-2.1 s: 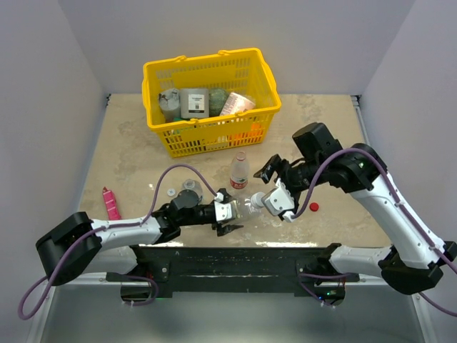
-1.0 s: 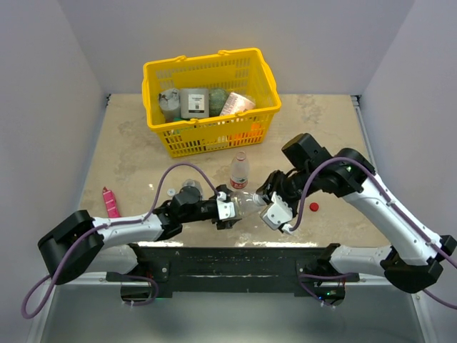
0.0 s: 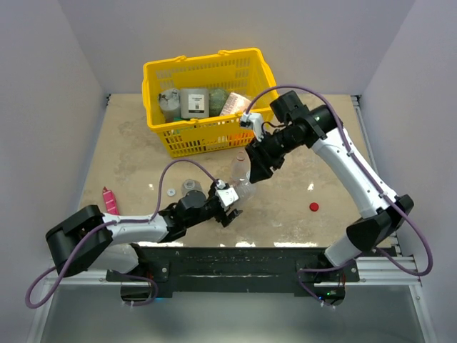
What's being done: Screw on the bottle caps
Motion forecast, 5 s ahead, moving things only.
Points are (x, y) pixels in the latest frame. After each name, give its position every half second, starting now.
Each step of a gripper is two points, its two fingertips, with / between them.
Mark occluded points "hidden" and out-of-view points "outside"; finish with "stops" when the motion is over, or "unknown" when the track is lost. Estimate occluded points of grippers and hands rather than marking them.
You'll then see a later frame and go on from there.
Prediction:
clear bottle with fruit label: (237, 194) (242, 201) (246, 205) (247, 206) (244, 201) (247, 190) (250, 190) (250, 196) (250, 196) (249, 196) (252, 191)
large white bottle cap: (251, 176) (259, 186) (267, 195) (269, 200) hidden (265, 167) (267, 174) (269, 183) (269, 186) (267, 185) hidden
robot's left gripper: (232, 191)/(242, 210) (241, 198)/(248, 219) (246, 201)/(248, 223) (248, 199)/(250, 222) (242, 192)/(247, 214) (237, 191)/(248, 210) (244, 191)/(253, 211) (247, 191)/(254, 212) (248, 189)/(254, 211) (248, 190)/(255, 211) (244, 189)/(255, 207)
robot's right gripper: (250, 181)/(256, 172) (278, 194)/(274, 165) (279, 201)/(267, 181) (273, 207)/(263, 195) (263, 197)/(257, 186) (257, 178)/(259, 173) (277, 174)/(276, 148) (278, 189)/(271, 163) (270, 196)/(264, 179) (267, 193)/(264, 184) (256, 176)/(260, 168)

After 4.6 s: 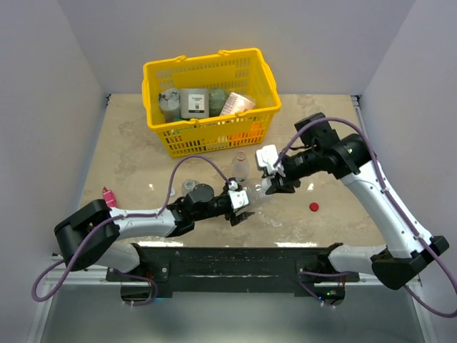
clear bottle with fruit label: (249, 196) (253, 189) (259, 189) (264, 184) (283, 175) (298, 180) (307, 164) (311, 153) (313, 150) stops
large white bottle cap: (267, 184) hidden hidden hidden hidden hidden hidden hidden hidden (325, 128) hidden
robot's left gripper: (247, 189)/(254, 211) (246, 187)/(258, 206) (247, 185)/(258, 209) (249, 184)/(260, 208) (252, 191)/(265, 211) (254, 198)/(267, 218) (254, 201)/(266, 221) (255, 203)/(266, 223) (256, 203)/(266, 223) (259, 207)/(266, 229) (258, 172)/(262, 200)
robot's right gripper: (265, 191)/(262, 180) (257, 173)/(261, 165) (273, 177)/(277, 167) (278, 168)/(282, 157) (286, 155)/(291, 144) (297, 161)/(303, 151) (306, 146)/(312, 137) (312, 132)/(319, 125) (311, 130)/(319, 122) (306, 122)/(320, 111) (293, 122)/(312, 103)

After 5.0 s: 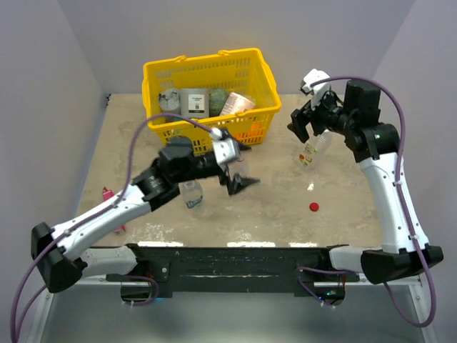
clear bottle with red label: (239, 171) (239, 171) (239, 172) (240, 172) (253, 150) (255, 163) (250, 165) (248, 166) (248, 165) stops
robot's left gripper: (251, 149)/(259, 179) (145, 101)/(173, 107) (143, 103)/(170, 107) (157, 107)/(181, 116) (218, 144)/(228, 169) (244, 158)/(251, 184) (254, 164)/(259, 189) (256, 167)/(260, 188) (257, 166)/(261, 188) (258, 168)/(261, 188) (257, 172)/(260, 187)
robot's right gripper: (288, 126)/(306, 107) (239, 154)/(249, 133) (230, 167)/(238, 149) (234, 159)/(237, 153) (252, 140)/(255, 130) (250, 155)/(252, 145) (245, 154)/(246, 144) (244, 156)/(245, 147) (244, 157)/(246, 148) (242, 149)/(244, 141) (254, 125)/(265, 102)

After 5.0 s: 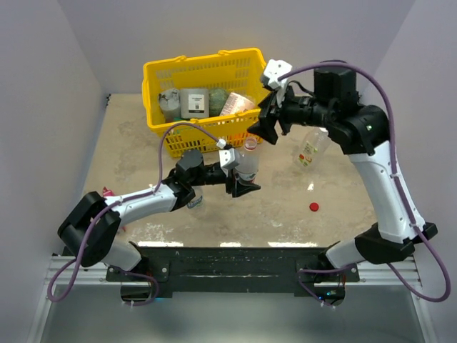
clear bottle with red label: (247, 163) (243, 165) (242, 164) (243, 164) (244, 163) (245, 163) (245, 163) (246, 164) (246, 164) (249, 167) (261, 182)
red bottle cap: (314, 207) (314, 207) hidden hidden hidden hidden hidden hidden hidden hidden (303, 161)
robot's left gripper: (257, 171)/(260, 187) (252, 173)/(255, 189) (249, 174)/(252, 189) (250, 175)/(253, 190) (251, 174)/(254, 189) (251, 175)/(254, 189) (251, 175)/(255, 190) (251, 175)/(255, 190) (252, 175)/(255, 190) (253, 177)/(256, 191) (259, 186)/(259, 202)
robot's right gripper: (250, 127)/(260, 105) (302, 207)/(300, 189) (313, 212)/(306, 197) (315, 212)/(307, 199) (316, 212)/(310, 201) (316, 213)/(311, 204) (317, 211)/(313, 202) (315, 211)/(312, 204) (315, 211)/(312, 204) (312, 188)/(310, 180) (305, 168)/(304, 158)

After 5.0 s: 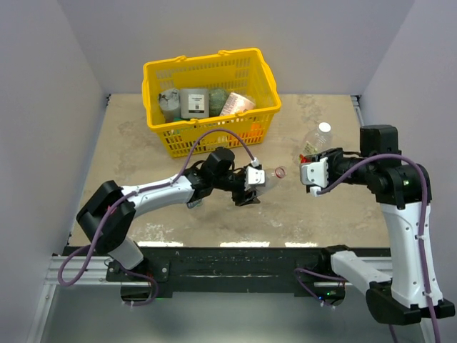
clear bottle with red label: (261, 182) (255, 186) (253, 187) (252, 187) (249, 190) (246, 189) (246, 186) (248, 185) (255, 178) (256, 186) (254, 190)
red bottle cap: (303, 160) (289, 170) (281, 176) (276, 181) (271, 183) (267, 180) (266, 174) (268, 172) (266, 160) (270, 171) (271, 178)
robot's left gripper: (260, 186)/(260, 201) (250, 190)/(251, 205) (251, 187)/(252, 202) (249, 190)/(250, 205) (249, 190)/(250, 206) (241, 187)/(245, 201) (241, 181)/(246, 194) (243, 182)/(250, 195) (256, 181)/(264, 193) (259, 191)/(263, 205) (255, 193)/(257, 208)
robot's right gripper: (305, 168)/(305, 157) (289, 177)/(287, 168) (286, 183)/(283, 175) (282, 185)/(278, 176) (279, 188)/(275, 180) (269, 182)/(267, 174) (268, 177)/(270, 170) (269, 174)/(273, 168) (262, 150)/(272, 134) (290, 186)/(287, 167) (280, 187)/(273, 172)

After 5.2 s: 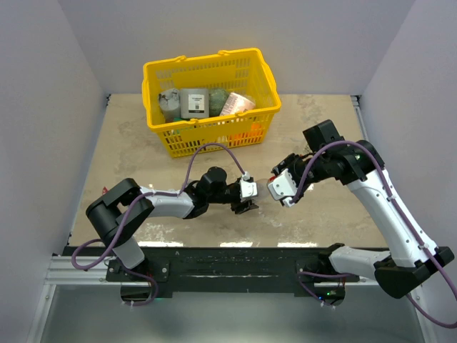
clear bottle with red label: (253, 191) (253, 190) (250, 186) (249, 178) (253, 179) (253, 189) (252, 189) (252, 188) (251, 184) (252, 176) (250, 169)
red bottle cap: (272, 181) (271, 182) hidden (266, 161) (269, 162) (271, 177) hidden (272, 178) (272, 171) (269, 160) (265, 150)
robot's left gripper: (257, 191)/(258, 206) (256, 189)/(258, 204) (248, 177)/(254, 190) (241, 174)/(250, 185) (254, 183)/(260, 196) (254, 192)/(256, 207) (256, 190)/(257, 204) (253, 186)/(256, 201) (241, 179)/(248, 191) (240, 170)/(248, 181) (244, 169)/(254, 180)
robot's right gripper: (280, 187)/(272, 173) (277, 186)/(271, 175) (269, 172)/(267, 163) (265, 165)/(269, 160) (275, 150)/(279, 128) (282, 187)/(273, 170) (278, 188)/(270, 177) (275, 183)/(270, 175) (269, 171)/(272, 167) (266, 154)/(271, 151) (268, 158)/(278, 144)

